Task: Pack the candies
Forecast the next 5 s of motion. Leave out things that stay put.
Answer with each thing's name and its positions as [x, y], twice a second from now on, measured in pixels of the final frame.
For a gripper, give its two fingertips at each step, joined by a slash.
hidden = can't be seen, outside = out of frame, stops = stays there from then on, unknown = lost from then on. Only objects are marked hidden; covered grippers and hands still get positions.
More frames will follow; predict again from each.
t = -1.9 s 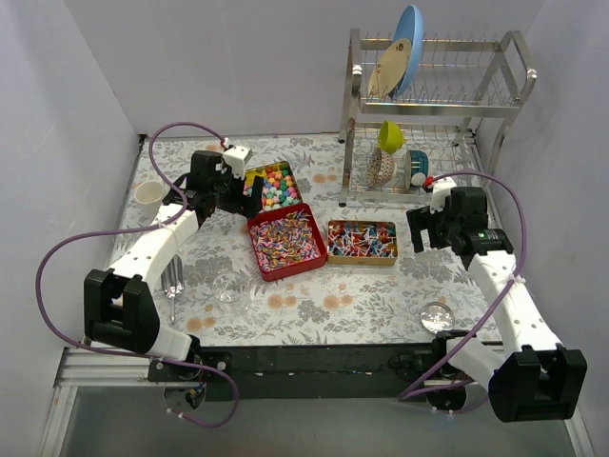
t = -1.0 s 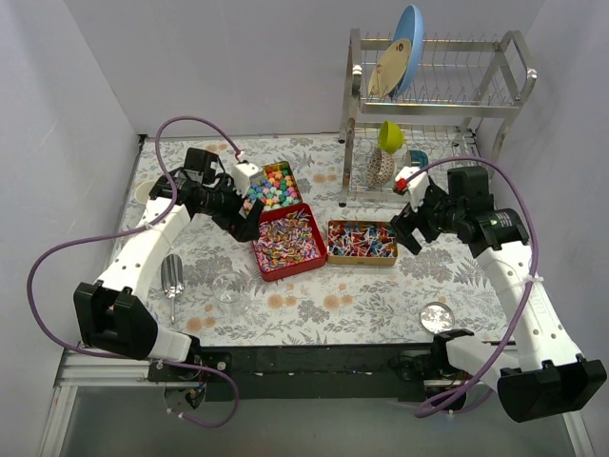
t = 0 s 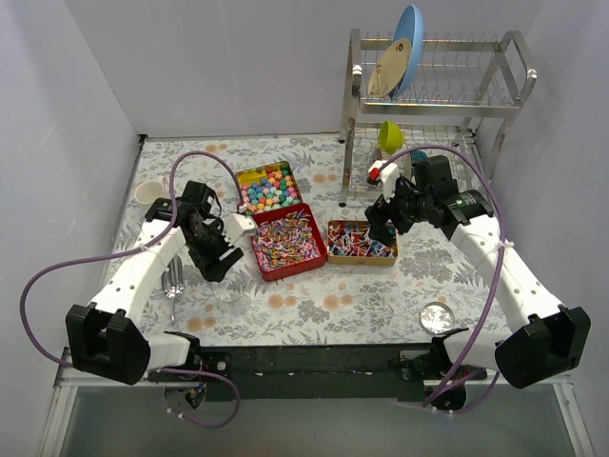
clear glass jar: [231, 293] [231, 293] [237, 294] [284, 273] [309, 294] stops
metal scoop: [172, 283] [172, 283] [172, 283] [172, 283] hidden hidden [172, 283] [172, 283] [172, 283] [175, 282] [176, 234]
robot's left gripper: [211, 262]/[221, 279] [219, 275]/[224, 282] [231, 281]/[232, 282] [277, 259]/[278, 261] [303, 275]/[304, 276] [295, 268]/[304, 288] [197, 201]/[227, 212] [128, 250]/[154, 249] [157, 274]/[172, 273] [167, 278]/[169, 278] [164, 230]/[165, 229]
robot's right gripper: [369, 234]/[387, 211] [370, 234]/[389, 211] [373, 238]/[391, 215] [386, 229]/[411, 211] [389, 227]/[415, 209] [387, 237]/[412, 218] [386, 237]/[411, 219] [382, 237]/[406, 219] [381, 238]/[404, 219] [381, 239]/[405, 221] [363, 220]/[382, 197]

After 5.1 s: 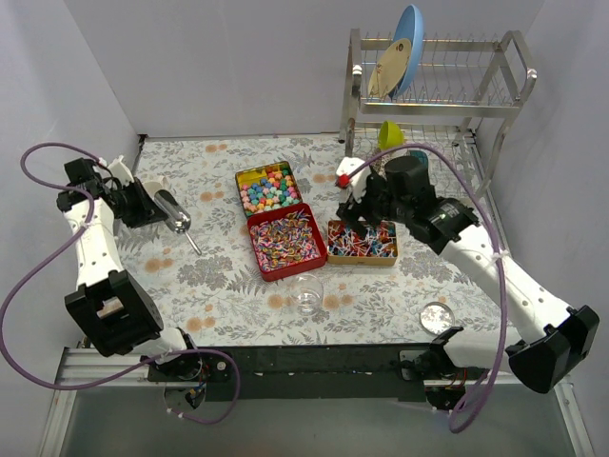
metal scoop: [176, 217] [195, 199] [203, 201] [204, 200] [206, 199] [204, 185] [206, 190] stops
robot's left gripper: [166, 216]/[167, 216] [187, 202]/[187, 201] [195, 208]/[196, 207] [198, 209]/[198, 207] [199, 207]/[200, 205] [196, 190]/[197, 188] [198, 197]/[199, 196] stops
robot's right gripper: [342, 218]/[357, 191] [264, 228]/[271, 197] [226, 235]/[228, 209] [225, 220]/[226, 209] [224, 215]/[224, 215] [241, 205]/[241, 205] [241, 207]/[246, 185] [223, 219]/[226, 200] [227, 203]/[230, 190] [227, 202]/[229, 194] [228, 196]/[229, 193]

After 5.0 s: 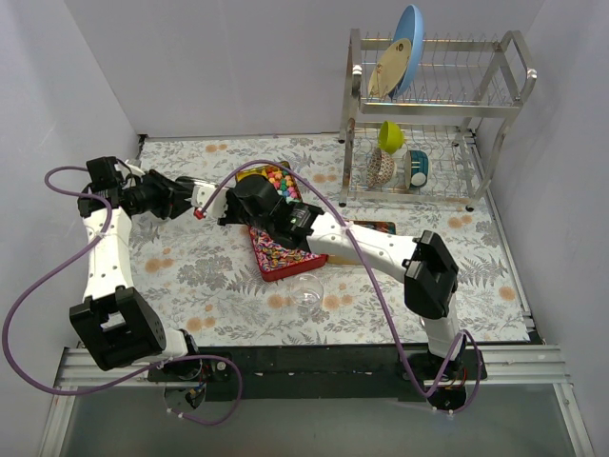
metal scoop: [205, 191] [268, 178] [359, 190] [396, 234] [398, 230] [384, 233] [369, 238] [359, 242] [352, 244] [351, 241] [343, 246]
robot's left gripper: [198, 201]/[201, 192] [189, 186]/[201, 166] [254, 202]/[258, 201] [278, 221]/[278, 221] [294, 239]/[294, 240] [308, 240]/[308, 240] [323, 263]/[324, 263] [319, 264]/[320, 264] [317, 254]/[318, 255] [287, 222]/[289, 222] [243, 215]/[260, 217]
robot's right gripper: [229, 197]/[229, 194] [286, 174]/[287, 172] [400, 185]/[400, 183] [421, 231]/[421, 229] [420, 225]/[420, 223] [406, 225]/[406, 223] [391, 233]/[390, 231] [376, 247]/[375, 245] [371, 255]/[371, 253] [372, 247]/[373, 245] [367, 235]/[367, 232]

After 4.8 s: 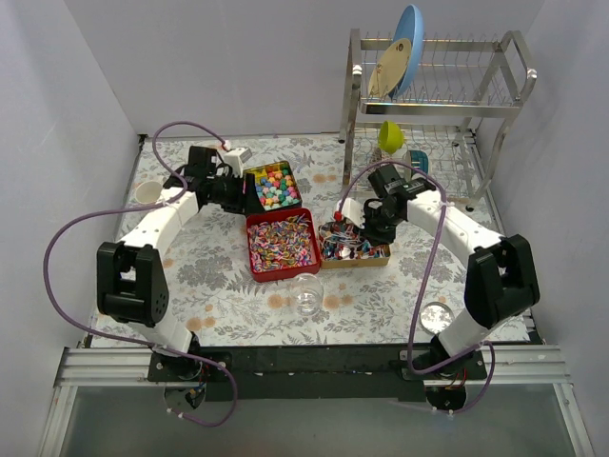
metal scoop: [352, 238] [327, 262] [322, 273] [316, 277] [314, 277] [306, 244] [297, 226] [313, 216] [365, 229] [381, 233] [390, 228]
robot's left gripper: [255, 210]/[265, 212] [220, 218]/[246, 219] [208, 213]/[235, 214] [209, 204]/[236, 205] [218, 204]/[242, 205] [245, 221]/[260, 223] [268, 229]/[279, 228] [271, 211]/[284, 210] [241, 228]/[262, 224] [242, 230]/[244, 230] [243, 246]/[244, 245]
robot's right gripper: [372, 244]/[372, 242] [354, 258]/[353, 255] [363, 261]/[362, 258] [363, 253]/[361, 250] [363, 250]/[362, 248] [348, 228]/[347, 226] [322, 223]/[321, 221] [342, 218]/[342, 215] [396, 224]/[396, 222] [411, 224]/[410, 222] [415, 218]/[415, 216]

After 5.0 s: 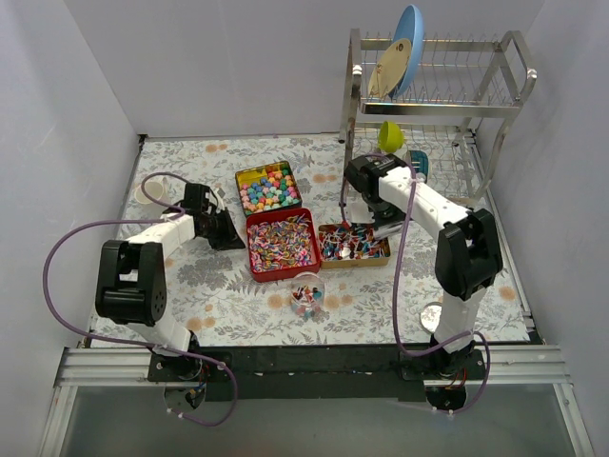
metal scoop: [390, 228] [373, 234] [356, 243] [351, 245] [349, 245] [354, 241] [359, 238] [355, 215] [335, 245] [320, 271] [313, 274]
robot's left gripper: [243, 246]/[244, 245] [250, 253]/[251, 252] [254, 253]/[255, 252] [254, 253]/[255, 252] [253, 253]/[254, 252] [254, 247]/[258, 245] [245, 244]/[251, 241] [235, 238]/[243, 234] [229, 230]/[241, 225] [224, 226]/[238, 221] [224, 219]/[238, 214]
robot's right gripper: [415, 218]/[415, 216] [401, 216]/[400, 214] [388, 225]/[387, 223] [382, 236]/[381, 234] [376, 252]/[375, 250] [379, 248]/[379, 246] [380, 251]/[380, 249] [385, 234]/[385, 232] [363, 242]/[363, 240] [368, 247]/[366, 245] [365, 239]/[363, 237]

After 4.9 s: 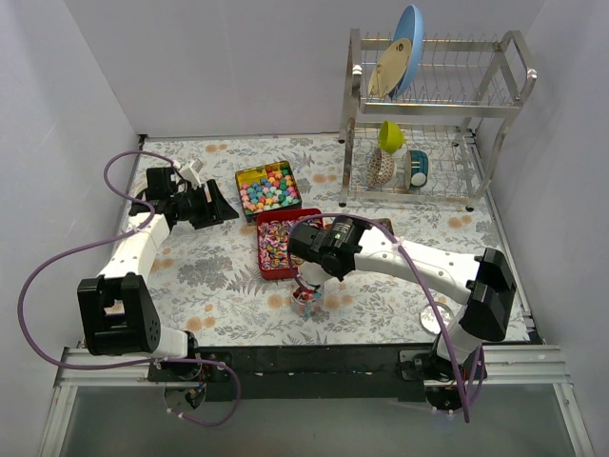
metal scoop: [313, 278] [309, 250] [290, 236] [287, 228] [292, 219] [292, 217] [292, 216] [292, 216] [293, 217] [319, 208] [345, 210]
robot's left gripper: [224, 220]/[238, 215] [240, 222]/[249, 218] [265, 232]/[271, 229] [273, 226]/[274, 226] [274, 223]/[274, 223] [273, 220]/[273, 219] [274, 218]/[274, 218] [274, 218]/[274, 218] [274, 220]/[274, 219] [246, 224]/[247, 224] [265, 241]/[266, 241]
robot's right gripper: [365, 239]/[364, 237] [354, 228]/[353, 226] [326, 228]/[325, 225] [321, 226]/[320, 223] [327, 233]/[329, 216] [323, 218]/[324, 199] [316, 220]/[316, 207] [313, 214]/[313, 209] [311, 218]/[312, 216] [336, 210]/[336, 208] [367, 211]/[367, 208]

